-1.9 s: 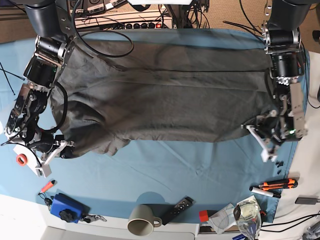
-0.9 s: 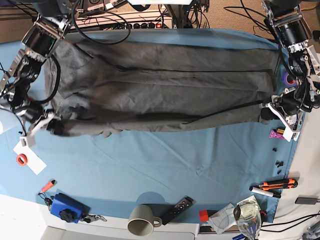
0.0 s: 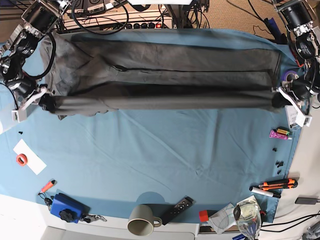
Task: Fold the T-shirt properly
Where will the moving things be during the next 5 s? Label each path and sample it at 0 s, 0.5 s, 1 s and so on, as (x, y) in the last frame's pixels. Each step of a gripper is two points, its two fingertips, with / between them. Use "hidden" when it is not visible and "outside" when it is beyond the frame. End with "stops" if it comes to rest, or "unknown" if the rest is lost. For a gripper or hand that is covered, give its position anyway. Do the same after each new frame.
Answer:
dark grey T-shirt: (159, 76) (157, 72) (157, 71) (157, 71) (157, 71) (157, 71) (156, 71) (154, 71) (141, 71) (128, 70) (122, 70)
robot's left gripper: (275, 108)/(274, 108) (273, 96)/(272, 96) (274, 85)/(270, 84) (277, 82)/(267, 81) (277, 78)/(266, 78) (274, 76)/(267, 77) (268, 74)/(266, 74) (266, 95)/(264, 94) (211, 89)/(209, 88) (147, 80)/(145, 78) (133, 83)/(131, 81)
robot's right gripper: (55, 104)/(54, 104) (48, 87)/(48, 87) (50, 77)/(49, 77) (54, 66)/(47, 67) (55, 66)/(48, 66) (56, 67)/(50, 68) (55, 69)/(49, 70) (56, 68)/(50, 68) (55, 64)/(48, 64) stops

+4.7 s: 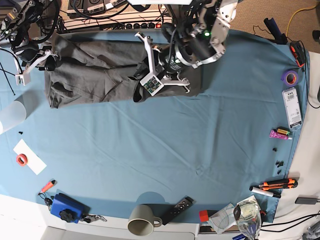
robot's left gripper: (137, 80)/(135, 77) (132, 81)/(130, 79) (125, 85)/(116, 75) (150, 92)/(150, 92) (143, 70)/(142, 69) (133, 57)/(133, 57) (129, 56)/(129, 56) (129, 54)/(129, 53) stops
robot's right gripper: (55, 63)/(49, 63) (55, 63)/(49, 63) (55, 65)/(48, 65) (55, 65)/(48, 65) (55, 65)/(48, 65) (54, 68)/(48, 68) (50, 74)/(43, 74) (47, 72)/(35, 74) (47, 71)/(35, 71) (55, 74)/(48, 72) (59, 77)/(53, 75)

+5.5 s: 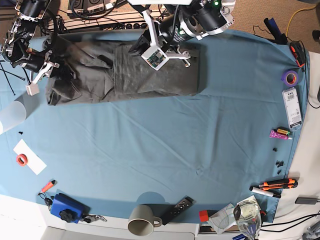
dark grey T-shirt: (121, 70) (109, 79) (98, 83) (109, 83) (112, 83) (119, 81) (127, 78) (131, 79) (134, 80) (135, 80) (137, 80)
robot's left gripper: (130, 54)/(130, 53) (136, 54)/(136, 54) (140, 47)/(140, 46) (141, 43)/(140, 43) (167, 66)/(167, 66) (234, 81)/(234, 81) (240, 78)/(239, 78) (240, 78)/(239, 78) (239, 75)/(239, 75) stops
robot's right gripper: (75, 71)/(71, 71) (60, 84)/(59, 84) (49, 92)/(47, 92) (64, 100)/(63, 101) (93, 101)/(92, 102) (102, 99)/(101, 100) (136, 78)/(135, 80) (148, 79)/(145, 83) (146, 84)/(143, 89) (94, 112)/(90, 114) (109, 78)/(104, 81)

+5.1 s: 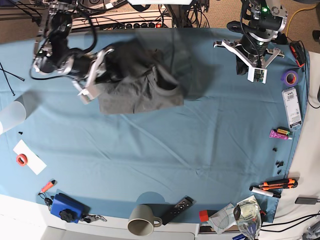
robot's left gripper: (239, 75)/(238, 75) (239, 76)/(239, 76) (239, 76)/(238, 76) (239, 76)/(239, 76) (239, 76)/(239, 76) (244, 72)/(243, 72) (243, 44)/(242, 44) (240, 17)/(240, 17) (227, 2)/(226, 2) (218, 0)/(218, 0) outside
robot's right gripper: (123, 71)/(119, 74) (135, 50)/(132, 54) (123, 64)/(120, 70) (125, 70)/(122, 73) (130, 62)/(128, 64) (93, 86)/(89, 90) (97, 34)/(93, 37) outside outside outside (107, 10)/(103, 12)

